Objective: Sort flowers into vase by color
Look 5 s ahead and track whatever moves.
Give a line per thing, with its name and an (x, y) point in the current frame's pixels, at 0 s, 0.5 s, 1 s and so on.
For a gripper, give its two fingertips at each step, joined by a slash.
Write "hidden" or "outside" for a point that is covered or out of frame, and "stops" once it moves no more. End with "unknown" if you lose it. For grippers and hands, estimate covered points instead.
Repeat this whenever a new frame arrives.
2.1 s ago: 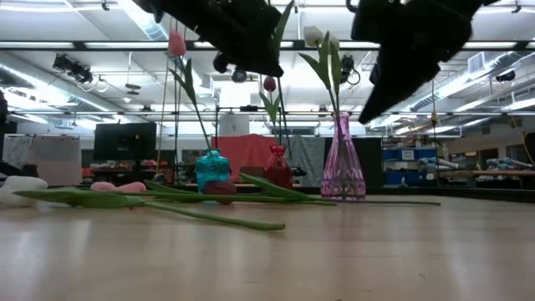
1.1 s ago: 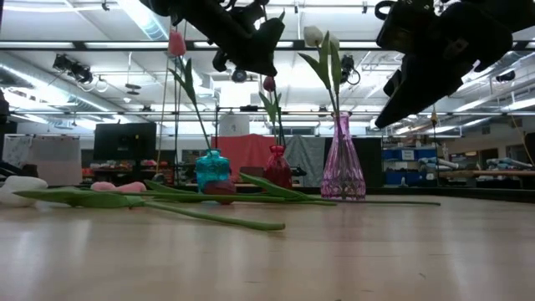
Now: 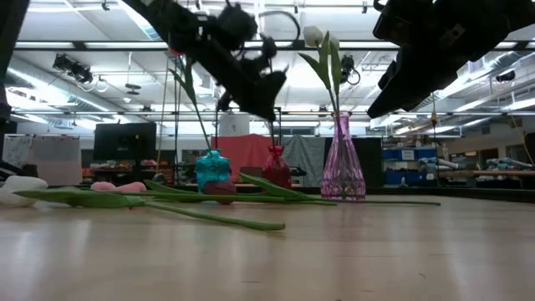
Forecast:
red tulip: (269, 97) (272, 117) (273, 121) stops
robot's left gripper: (274, 119)/(274, 119) (273, 128)/(280, 127) (259, 115)/(266, 113) (263, 69)/(267, 66) (213, 62)/(212, 57) (179, 91)/(174, 88) (167, 72)/(162, 66) (163, 88)/(157, 81) (160, 89)/(155, 85) (157, 96)/(153, 92) (158, 92)/(154, 88)
robot's right gripper: (371, 114)/(370, 115) (367, 109)/(366, 110) (364, 109)/(364, 110) (340, 90)/(339, 91) (324, 93)/(324, 95) (280, 113)/(281, 114) (252, 113)/(256, 115) (231, 91)/(239, 97) (227, 131)/(235, 132) (285, 178)/(288, 172) (310, 190)/(307, 184)

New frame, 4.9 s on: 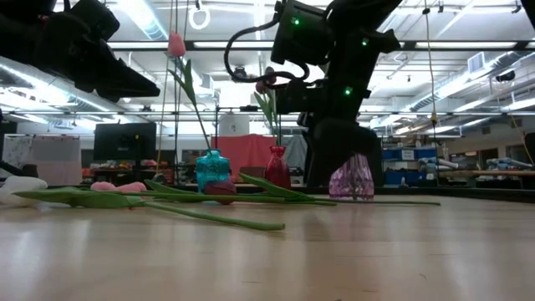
red tulip: (299, 195) (298, 195) (298, 195) (298, 195) (298, 195) (298, 195) (295, 188) (286, 156) (259, 115) (230, 71) (234, 23)
purple glass vase: (351, 162) (351, 162) (354, 163) (357, 163) (362, 164) stops
white tulip: (339, 96) (339, 96) (341, 97) (344, 98) (349, 99) stops
robot's left gripper: (158, 92)/(154, 88) (158, 95)/(153, 91) (158, 94)/(154, 89) (158, 94)/(153, 89) (157, 94)/(153, 89) (157, 94)/(153, 89) (157, 94)/(153, 89) (156, 97)/(152, 92) (156, 99)/(151, 93) (155, 92)/(150, 88) (153, 69)/(149, 63)
robot's right gripper: (312, 190)/(308, 183) (316, 201)/(311, 194) (337, 188)/(331, 177) (349, 187)/(342, 177) (351, 190)/(345, 181) (315, 202)/(314, 195) (315, 204)/(315, 201) (310, 187)/(310, 187) (267, 110)/(267, 110) (224, 91)/(224, 91) (231, 1)/(232, 2)

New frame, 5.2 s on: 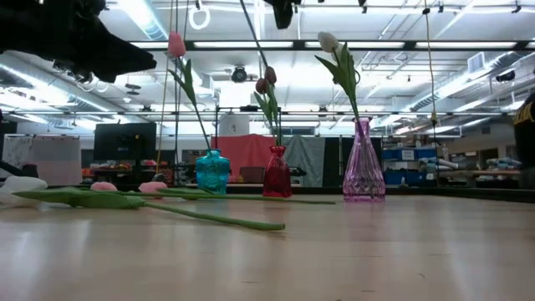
red tulip: (240, 2) hidden hidden hidden (274, 8) (280, 38) (276, 61) (273, 67) (272, 78) (266, 99) (261, 115)
robot's right gripper: outside outside outside outside (275, 11)/(275, 12) (280, 36)/(280, 36) (274, 53)/(274, 53) (272, 60)/(272, 61) (274, 69)/(272, 71) (278, 72)/(274, 75) (296, 32)/(294, 35)

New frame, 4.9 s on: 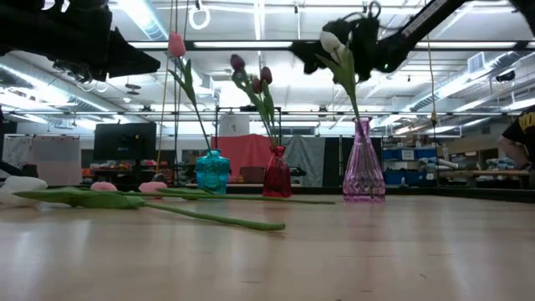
white tulip: (104, 195) (104, 195) (104, 195) (104, 195) (104, 195) (104, 195) (104, 195) (166, 188) (211, 100) (219, 42) (217, 23)
pink tulip: (163, 206) (163, 206) (163, 206) (163, 206) (163, 206) (163, 206) (163, 206) (209, 201) (201, 203) stops
robot's left gripper: (157, 68)/(160, 65) (157, 69)/(160, 65) (157, 73)/(159, 69) (158, 78)/(158, 74) (152, 82)/(147, 74) (151, 86)/(145, 78) (151, 85)/(146, 77) (152, 43)/(143, 30) (155, 59)/(146, 48) (170, 73)/(164, 64) (183, 65)/(180, 55)
robot's right gripper: (292, 43)/(289, 46) (289, 19)/(289, 22) (261, 6)/(261, 11) (229, 62)/(232, 67) (185, 117)/(189, 120) (185, 178)/(189, 176) (198, 206)/(200, 202) (231, 179)/(231, 178) (254, 113)/(254, 113) (252, 79)/(253, 79) (244, 59)/(245, 59)

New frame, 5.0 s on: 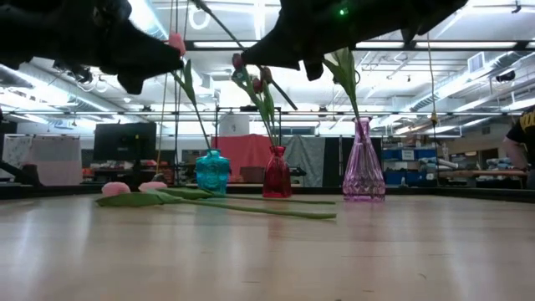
white tulip: (217, 23) (220, 0) (221, 0) (222, 0) (222, 0) (218, 5) (225, 35) (275, 37) (315, 34) (324, 36) (334, 37)
robot's left gripper: (183, 65)/(180, 55) (201, 40)/(199, 28) (227, 6)/outside outside outside outside (239, 29)/(239, 29) (293, 55)/(293, 55) (336, 22)/(336, 22) (336, 15)/(337, 15) (348, 38)/(348, 38)
robot's right gripper: (244, 59)/(245, 59) (239, 34)/(240, 35) (237, 29)/(238, 29) (238, 28)/(238, 28) (238, 31)/(238, 32) (249, 29)/(257, 39) (306, 42)/(312, 52) (347, 65)/(350, 73) (382, 65)/(384, 72) (389, 63)/(391, 69) (389, 61)/(390, 68)

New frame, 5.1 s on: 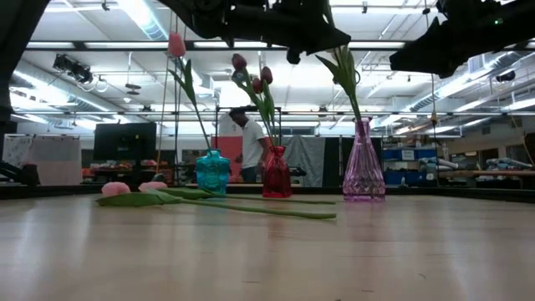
white tulip: (336, 38) (354, 82) (355, 94) (351, 93) (345, 98) stops
robot's left gripper: (349, 39)/(350, 39) (369, 77)/(369, 77) (362, 89)/(367, 85) (348, 87)/(354, 84) (327, 85)/(332, 81) (280, 50)/(282, 43) (242, 48)/(241, 40) (206, 52)/(204, 43) (181, 47)/(173, 34) (175, 50)/(167, 37) (177, 58)/(170, 46)
robot's right gripper: (389, 61)/(390, 68) (387, 63)/(389, 70) (387, 65)/(389, 71) (390, 74)/(392, 78) (393, 85)/(396, 88) (383, 69)/(385, 79) (343, 73)/(345, 85) (286, 68)/(291, 78) (253, 66)/(261, 77) (228, 57)/(237, 69) (254, 165)/(263, 162)

